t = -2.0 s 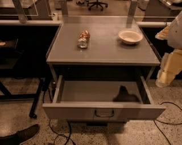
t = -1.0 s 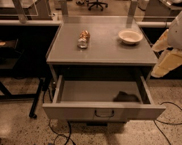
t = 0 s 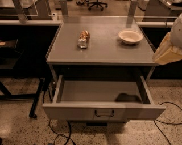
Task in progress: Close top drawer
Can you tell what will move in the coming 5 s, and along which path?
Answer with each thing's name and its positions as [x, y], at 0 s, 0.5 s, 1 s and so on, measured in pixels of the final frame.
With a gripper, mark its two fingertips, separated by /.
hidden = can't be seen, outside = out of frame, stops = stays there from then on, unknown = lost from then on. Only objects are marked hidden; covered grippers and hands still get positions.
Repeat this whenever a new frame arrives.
robot gripper with yellow fingers: [153, 58]/[154, 61] [151, 77]/[152, 80] [143, 102]/[144, 105] [140, 106]/[140, 109] [133, 112]/[133, 116] [128, 115]/[129, 119] [125, 116]/[125, 120] [124, 112]/[124, 115] [124, 111]/[125, 114] [124, 109]/[124, 117] [125, 104]/[123, 124]

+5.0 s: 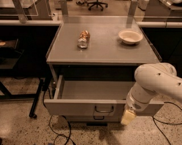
gray drawer with metal handle: [103, 95] [102, 89] [102, 87] [102, 87] [102, 87] [102, 87] [102, 87] [102, 87] [102, 86] [102, 83] [102, 82]
robot gripper with yellow fingers: [125, 104]/[123, 124] [127, 96]/[123, 129] [127, 96]/[123, 127] [126, 104]/[124, 116] [124, 104]/[125, 107] [123, 100]/[124, 103] [124, 98]/[124, 101] [124, 98]/[124, 101] [125, 94]/[123, 105] [126, 88]/[121, 111] [126, 88]/[122, 110]

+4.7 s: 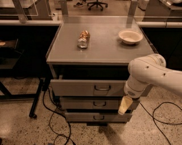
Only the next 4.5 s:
robot gripper with yellow fingers: [126, 86]/[121, 114] [126, 89]/[122, 108] [125, 92]/[124, 103] [124, 94]/[124, 96] [122, 90]/[123, 92] [121, 87]/[121, 90] [120, 86]/[121, 88] [120, 85]/[120, 88] [120, 84]/[119, 91] [121, 84]/[119, 93]

